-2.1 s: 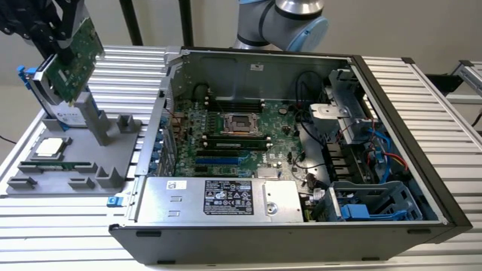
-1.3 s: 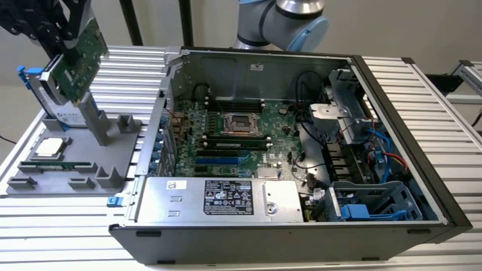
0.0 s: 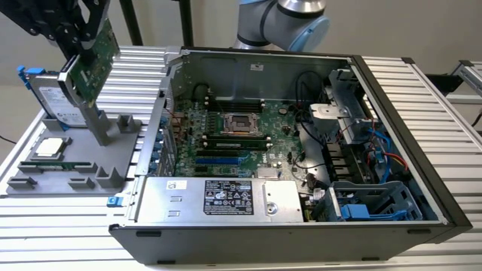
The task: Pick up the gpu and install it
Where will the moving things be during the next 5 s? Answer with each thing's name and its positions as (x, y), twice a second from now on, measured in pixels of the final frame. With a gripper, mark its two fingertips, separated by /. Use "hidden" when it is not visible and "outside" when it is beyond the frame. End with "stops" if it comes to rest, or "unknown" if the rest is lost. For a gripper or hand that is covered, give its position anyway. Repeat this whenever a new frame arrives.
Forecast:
green graphics card: (89, 64) (94, 64) (98, 64) (102, 65) (106, 65) (110, 65) (114, 65) (118, 66) (122, 66) (126, 66) (130, 66)
gripper: (82, 62)/(82, 62) (88, 62)/(88, 62) (92, 62)/(92, 62) (97, 62)/(97, 62) (101, 62)/(101, 62) (105, 63)/(105, 63) (109, 63)/(109, 63) (114, 63)/(114, 63) (118, 63)/(118, 63) (123, 63)/(123, 63) (127, 63)/(127, 63)

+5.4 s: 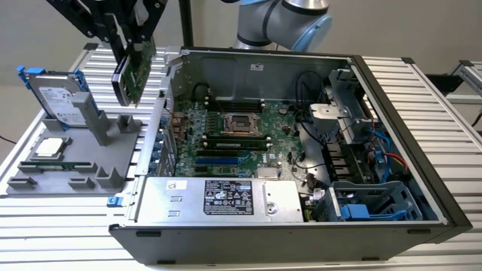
green graphics card: (133, 66) (138, 66) (142, 66) (145, 66) (151, 67) (155, 67) (159, 67) (164, 67) (168, 67) (171, 67) (175, 67)
gripper: (131, 63)/(131, 63) (136, 63)/(136, 63) (140, 64)/(140, 64) (145, 64)/(145, 64) (150, 64)/(150, 64) (154, 64)/(154, 64) (159, 64)/(159, 64) (163, 64)/(163, 64) (167, 64)/(167, 64) (172, 65)/(172, 65) (176, 65)/(176, 65)

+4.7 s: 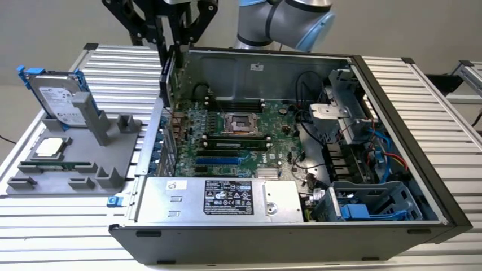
green graphics card: (172, 67) (176, 67) (180, 68) (184, 68) (188, 68) (191, 68) (195, 68) (199, 68) (203, 68) (206, 68) (209, 68)
gripper: (173, 65)/(173, 65) (177, 65)/(177, 65) (181, 65)/(181, 65) (185, 65)/(185, 65) (189, 65)/(189, 65) (193, 65)/(193, 65) (197, 65)/(197, 65) (201, 66)/(201, 66) (204, 66)/(204, 66) (207, 66)/(207, 66) (210, 66)/(210, 66)

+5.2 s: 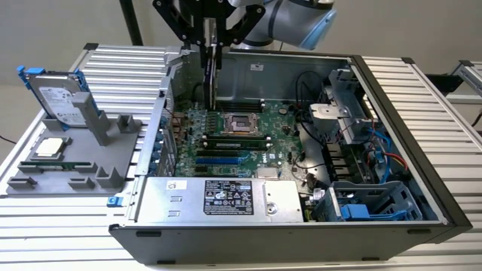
green graphics card: (211, 68) (214, 68) (218, 68) (223, 69) (228, 69) (233, 69) (236, 69) (239, 69) stops
gripper: (212, 66)/(212, 66) (215, 66)/(215, 66) (218, 66)/(218, 66) (223, 66)/(223, 66) (228, 66)/(228, 66) (232, 66)/(232, 66) (236, 67)/(236, 67) (240, 67)/(240, 67) stops

